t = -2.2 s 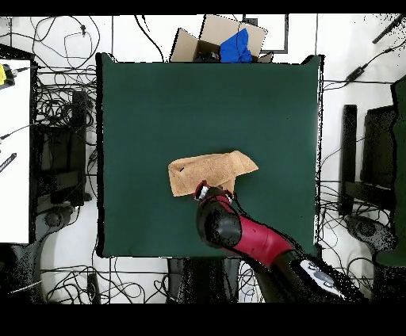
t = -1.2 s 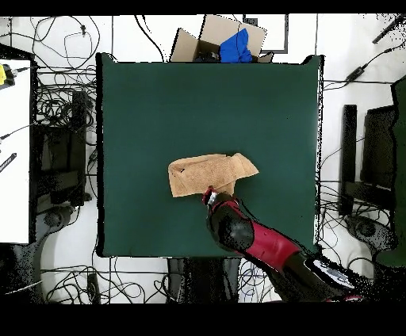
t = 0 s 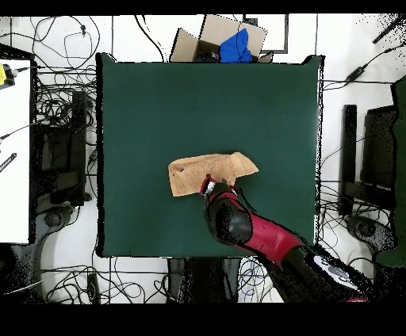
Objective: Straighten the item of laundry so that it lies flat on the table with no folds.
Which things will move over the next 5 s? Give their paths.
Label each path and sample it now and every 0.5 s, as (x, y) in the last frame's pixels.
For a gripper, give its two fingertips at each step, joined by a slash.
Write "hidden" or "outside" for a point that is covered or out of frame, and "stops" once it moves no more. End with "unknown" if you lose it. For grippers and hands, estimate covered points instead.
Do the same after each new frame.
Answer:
gripper: (210, 175)/(221, 179) (209, 176)/(220, 179) (209, 178)/(220, 181) (215, 179)/(225, 183) (213, 180)/(224, 184) (218, 178)/(228, 182) (222, 176)/(233, 181) (223, 173)/(234, 178) (222, 172)/(232, 176) (220, 173)/(231, 176) (226, 175)/(237, 178)

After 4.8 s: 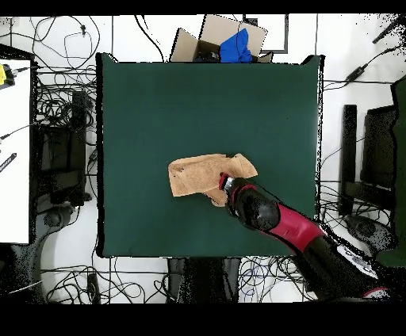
gripper: (222, 174)/(232, 177) (228, 176)/(238, 179) (227, 177)/(237, 181) (226, 178)/(236, 181) (224, 178)/(234, 181) (223, 179)/(233, 182) (224, 178)/(232, 180) (228, 179)/(228, 179) (229, 178)/(229, 178) (237, 176)/(237, 176) (243, 178)/(243, 178)

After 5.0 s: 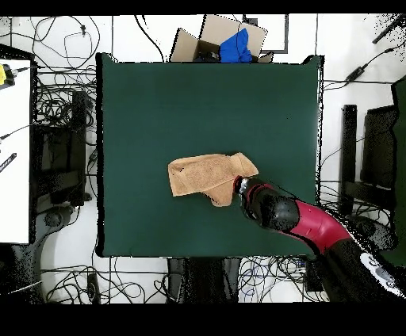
gripper: (243, 178)/(243, 178) (235, 179)/(245, 181) (234, 179)/(245, 181) (230, 180)/(241, 183) (227, 181)/(237, 184) (224, 182)/(235, 184) (227, 180)/(237, 182) (232, 176)/(242, 179) (234, 173)/(244, 176) (236, 172)/(242, 173) (239, 172)/(239, 172)

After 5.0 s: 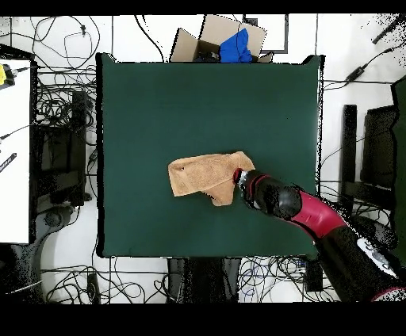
tan towel: (212, 175) (212, 175) (213, 176) (215, 176) (217, 176) (217, 177) (216, 179) (214, 178) (211, 176) (209, 175) (203, 173)
gripper: (239, 172)/(239, 172) (240, 171)/(240, 171) (245, 172)/(245, 172) (248, 171)/(248, 171) (250, 171)/(250, 171) (245, 181)/(245, 181) (231, 184)/(231, 184) (223, 187)/(223, 187) (221, 186)/(221, 186) (213, 179)/(213, 179) (199, 177)/(199, 177)

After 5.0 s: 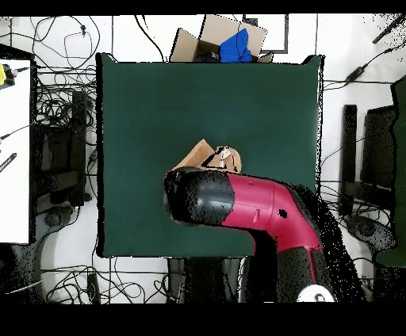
tan towel: (203, 173) (191, 173) (151, 173) (136, 177) (150, 171) (173, 165) (182, 165) (182, 169) (183, 173) (185, 175) (186, 178)
gripper: (190, 181)/(190, 181) (159, 186)/(159, 186) (134, 179)/(134, 179) (126, 175)/(126, 175) (171, 168)/(171, 168) (212, 165)/(212, 165) (209, 170)/(209, 170) (200, 182)/(200, 182) (197, 193)/(197, 193) (204, 199)/(204, 199) (204, 204)/(204, 204)

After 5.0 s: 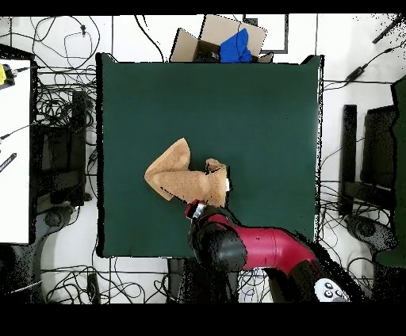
tan towel: (186, 178) (187, 179) (185, 176) (183, 172) (185, 172) (186, 172) (188, 174) (189, 176) (191, 177) (194, 179) (203, 184)
gripper: (204, 204)/(204, 204) (202, 205)/(202, 205) (195, 192)/(195, 192) (195, 184)/(195, 184) (202, 184)/(202, 184) (207, 187)/(207, 187) (210, 196)/(210, 196) (212, 196)/(212, 196) (214, 199)/(214, 199) (223, 203)/(223, 203) (230, 209)/(230, 209)

